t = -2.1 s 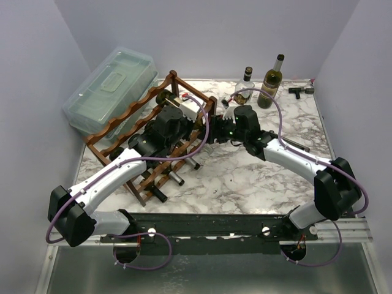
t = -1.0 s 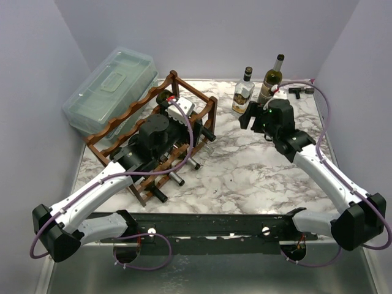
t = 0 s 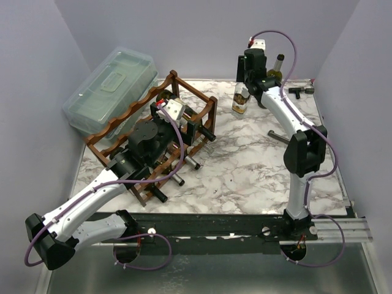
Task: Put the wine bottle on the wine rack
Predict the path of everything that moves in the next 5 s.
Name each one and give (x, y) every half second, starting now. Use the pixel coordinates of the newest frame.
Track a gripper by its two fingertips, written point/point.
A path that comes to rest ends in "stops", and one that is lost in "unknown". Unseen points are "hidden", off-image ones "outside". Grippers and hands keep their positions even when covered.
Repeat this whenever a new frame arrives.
clear glass bottle with gold label: (242, 96) (249, 116) (250, 146) (247, 155) (243, 157) (240, 158) (238, 159) (233, 164) (227, 176) (224, 178) (223, 178)
robot's left gripper: (175, 110)/(198, 122) (179, 112)/(200, 124) (194, 119)/(212, 135) (226, 148)/(235, 171) (229, 149)/(243, 168) (232, 154)/(244, 175) (231, 153)/(239, 166) (226, 154)/(231, 169) (223, 167)/(223, 182) (221, 169)/(220, 185) (220, 169)/(219, 184)
robot's right gripper: (242, 74)/(255, 74) (249, 91)/(255, 91) (264, 126)/(269, 128) (262, 136)/(267, 139) (259, 142)/(263, 145) (260, 142)/(264, 145) (260, 141)/(264, 144) (261, 141)/(276, 146) (245, 169)/(261, 169) (240, 187)/(251, 185) (243, 193)/(248, 192)

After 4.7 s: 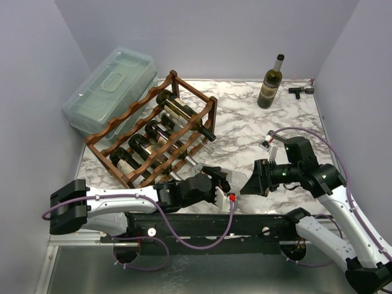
clear glass bottle with gold label: (223, 178) (223, 178) (224, 178) (228, 179) (228, 179) (225, 177) (218, 170) (213, 161) (210, 156) (208, 151) (200, 144)
robot's left gripper: (221, 169)/(219, 184) (220, 169)/(218, 184) (219, 166)/(219, 186) (203, 130)/(217, 151) (164, 105)/(188, 111) (181, 114)/(199, 121) (186, 117)/(194, 120) (190, 119)/(193, 120) stops
robot's right gripper: (241, 191)/(249, 189) (244, 193)/(247, 193) (245, 190)/(248, 190) (248, 189)/(252, 189) (246, 188)/(250, 188) (246, 189)/(249, 189) (238, 182)/(241, 183) (232, 170)/(234, 171) (228, 167)/(230, 169) (227, 163)/(229, 165) (220, 158)/(221, 159)

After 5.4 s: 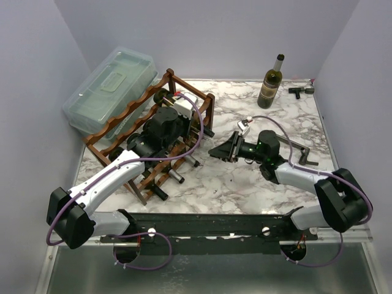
clear glass bottle with gold label: (190, 137) (175, 129) (169, 126) (166, 125) stops
robot's left gripper: (191, 117)/(194, 119) (191, 117)/(194, 119) (191, 119)/(194, 120) (189, 119)/(192, 120) (190, 120)/(193, 121) (190, 120)/(193, 121) (190, 119)/(194, 122) (189, 118)/(206, 128) (182, 114)/(203, 126) (178, 112)/(200, 124) (176, 110)/(199, 123)
robot's right gripper: (209, 152)/(210, 154) (190, 145)/(191, 146) (184, 140)/(186, 142) (178, 142)/(180, 143) (178, 140)/(181, 141) (177, 138)/(185, 139) (185, 140)/(194, 139) (214, 143)/(231, 141) (234, 111)/(257, 112) (267, 64)/(290, 72) (271, 48)/(292, 55)

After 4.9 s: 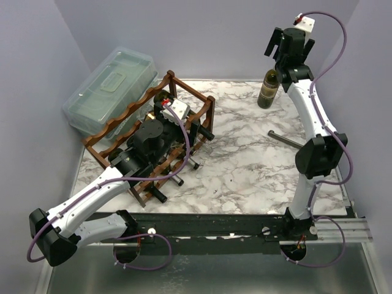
olive green wine bottle: (270, 85) (270, 85) (265, 97) (252, 125) (239, 153) (232, 168) (226, 165) (225, 164) (222, 163) (216, 166) (213, 174)
robot's left gripper: (176, 110)/(199, 123) (176, 110)/(199, 123) (176, 111)/(199, 123) (178, 112)/(201, 124) (179, 112)/(201, 125) (189, 113)/(209, 128) (221, 140)/(236, 160) (222, 147)/(236, 167) (225, 151)/(234, 168) (216, 155)/(221, 173) (213, 164)/(212, 183)
robot's right gripper: (274, 46)/(295, 54) (267, 67)/(281, 70) (272, 69)/(277, 70) (265, 108)/(269, 109) (254, 137)/(258, 137) (246, 148)/(249, 149) (247, 144)/(249, 146) (249, 143)/(250, 144) (252, 143)/(253, 144) (257, 139)/(274, 138) (240, 174)/(250, 169)

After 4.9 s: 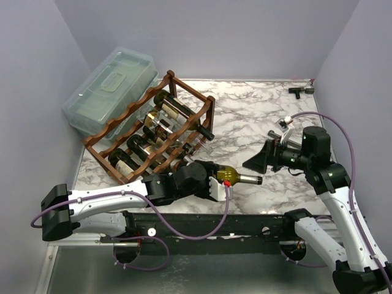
olive green wine bottle: (214, 173) (210, 175) (209, 176) (210, 177) (214, 177) (213, 179) (207, 179) (201, 175) (197, 170) (187, 167) (168, 156)
robot's left gripper: (213, 164)/(213, 182) (213, 166)/(211, 184) (211, 169)/(208, 186) (213, 170)/(210, 191) (215, 157)/(217, 185) (184, 112)/(203, 128) (185, 117)/(199, 125) (188, 121)/(194, 125) stops
robot's right gripper: (244, 164)/(255, 160) (231, 192)/(238, 187) (230, 199)/(234, 196) (232, 198)/(235, 196) (235, 197)/(238, 195) (235, 199)/(238, 198) (231, 199)/(233, 197) (224, 194)/(226, 192) (218, 188)/(220, 188) (210, 185)/(211, 185) (188, 177)/(190, 177)

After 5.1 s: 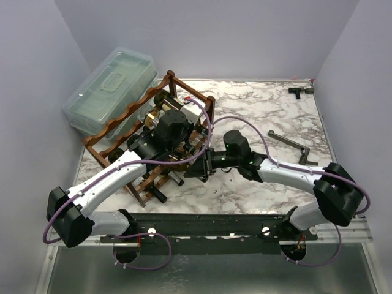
olive green wine bottle: (165, 154) (153, 143) (150, 142) (147, 145) (147, 142) (145, 142) stops
robot's left gripper: (189, 122)/(192, 124) (187, 121)/(190, 122) (184, 120)/(187, 121) (185, 120)/(188, 122) (185, 120)/(188, 122) (186, 121)/(189, 122) (186, 121)/(188, 122) (187, 121)/(190, 123) (187, 121)/(190, 123) (186, 120)/(197, 127) (181, 114)/(201, 128)
robot's right gripper: (185, 176)/(187, 175) (171, 165)/(174, 165) (170, 166)/(172, 166) (168, 171)/(170, 170) (161, 166)/(163, 166) (158, 164)/(160, 165) (156, 163)/(160, 165) (159, 166)/(165, 168) (166, 171)/(172, 172) (177, 174)/(185, 173) (209, 153)/(225, 150)

